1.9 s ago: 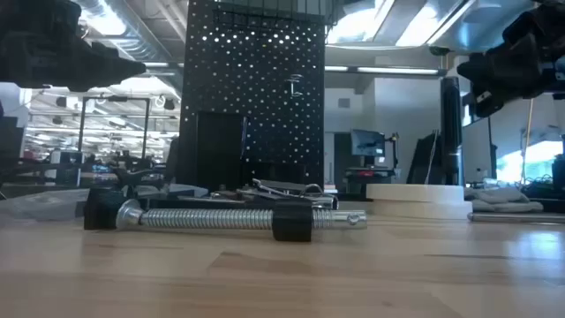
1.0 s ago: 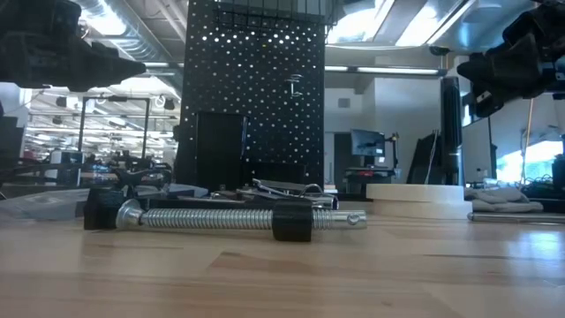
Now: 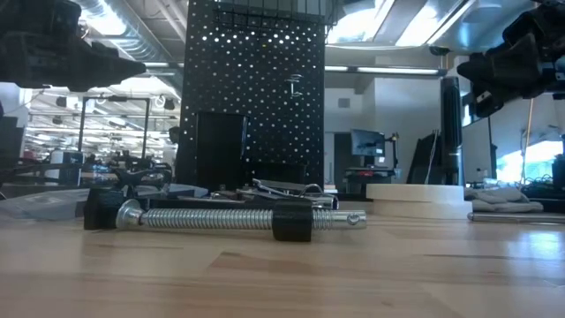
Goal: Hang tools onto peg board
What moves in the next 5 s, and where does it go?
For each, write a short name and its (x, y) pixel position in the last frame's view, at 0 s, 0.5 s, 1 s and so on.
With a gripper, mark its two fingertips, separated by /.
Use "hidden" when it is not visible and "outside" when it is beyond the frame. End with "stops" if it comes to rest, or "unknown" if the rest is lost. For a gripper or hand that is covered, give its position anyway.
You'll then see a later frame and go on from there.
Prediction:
white tape roll: (415, 193) (415, 193) (415, 193) (415, 193) (415, 193) (415, 193) (416, 193) (418, 193) (419, 193) (421, 193) (404, 164)
robot's left gripper: (142, 70)/(142, 70) (142, 70)/(142, 70) (144, 58)/(144, 58) (144, 26)/(144, 26) (163, 59)/(163, 59) (170, 67)/(170, 67) stops
robot's right gripper: (464, 68)/(463, 69) (459, 41)/(458, 42) (443, 72)/(443, 72) (430, 91)/(430, 91) (422, 109)/(421, 116) (417, 161)/(419, 163) (423, 188)/(427, 189) (417, 192)/(422, 190) (418, 191)/(420, 190) (414, 196)/(416, 195) (394, 160)/(395, 159)

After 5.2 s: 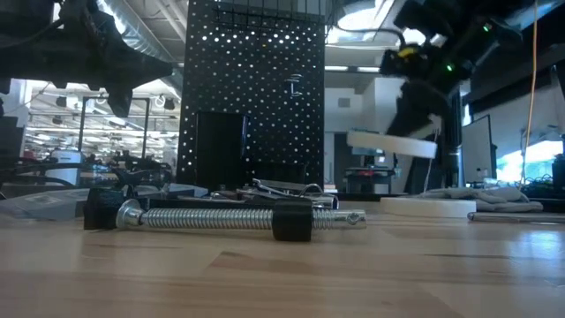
white tape roll: (392, 144) (350, 68) hidden hidden hidden (303, 8) (302, 10) (304, 6) (306, 2) stops
robot's right gripper: (380, 139)/(381, 138) (341, 60)/(342, 59) outside outside outside outside outside (301, 3)/outside outside outside outside

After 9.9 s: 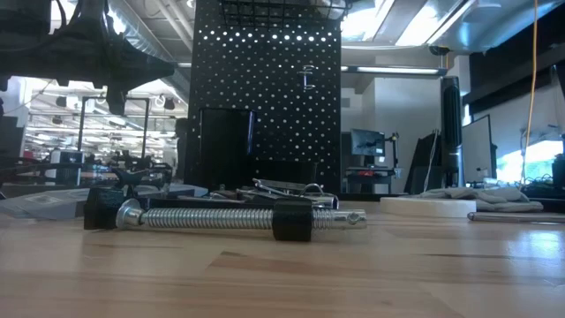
white tape roll: (428, 208) (428, 208) (428, 208) (428, 208) (428, 208) (430, 207) (437, 206) (433, 179) hidden hidden hidden
robot's left gripper: (173, 70)/(173, 70) (173, 70)/(173, 70) (176, 56)/(176, 55) (176, 67)/(176, 66) (175, 75)/(175, 74) (174, 78)/(174, 78) stops
robot's right gripper: outside outside outside (415, 22)/(411, 33) (427, 140)/(429, 144) (436, 184)/(442, 189) (438, 213)/(443, 213) (426, 151)/(428, 151) outside outside outside

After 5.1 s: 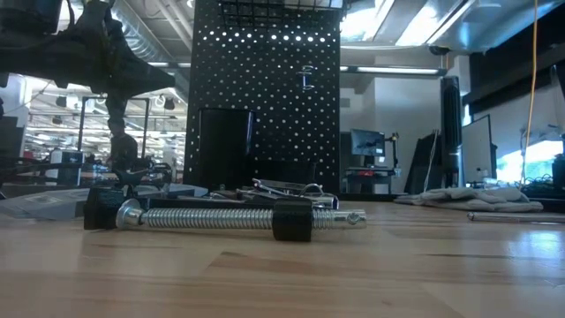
robot's left gripper: (174, 81)/(174, 81) (174, 83)/(174, 83) (173, 85)/(173, 85) (173, 86)/(173, 86) (173, 86)/(173, 86) (173, 86)/(173, 86) (169, 59)/(169, 59) (191, 66)/(191, 66) (180, 130)/(180, 130) (164, 153)/(165, 149) (135, 180)/(136, 177)
robot's right gripper: outside outside outside outside outside outside outside (413, 32)/(402, 37) (353, 91)/(355, 112) (354, 139)/(355, 150) (354, 140)/(355, 150)

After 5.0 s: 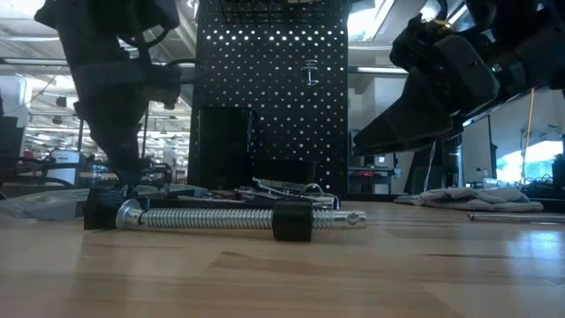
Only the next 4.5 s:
black spring clamp: (131, 179) (126, 180) (101, 178) (75, 175) (67, 180) stops
silver wrench: (294, 193) (294, 193) (322, 198) (350, 203) stops
robot's left gripper: (135, 180)/(136, 177) (125, 189)/(124, 189) (121, 154)/(121, 154) (79, 160)/(80, 160) (54, 182)/(59, 184) (141, 134)/(155, 126) (169, 136)/(180, 122) (171, 149)/(182, 138) (181, 146)/(191, 137) (192, 106)/(198, 83)
robot's right gripper: (354, 140)/(355, 150) (353, 140)/(354, 149) (355, 143)/(356, 151) (355, 144)/(356, 152) (356, 144)/(356, 152) (358, 144)/(357, 153) (364, 145)/(359, 157) (367, 152)/(362, 162) (366, 152)/(362, 162) (366, 156)/(363, 166)

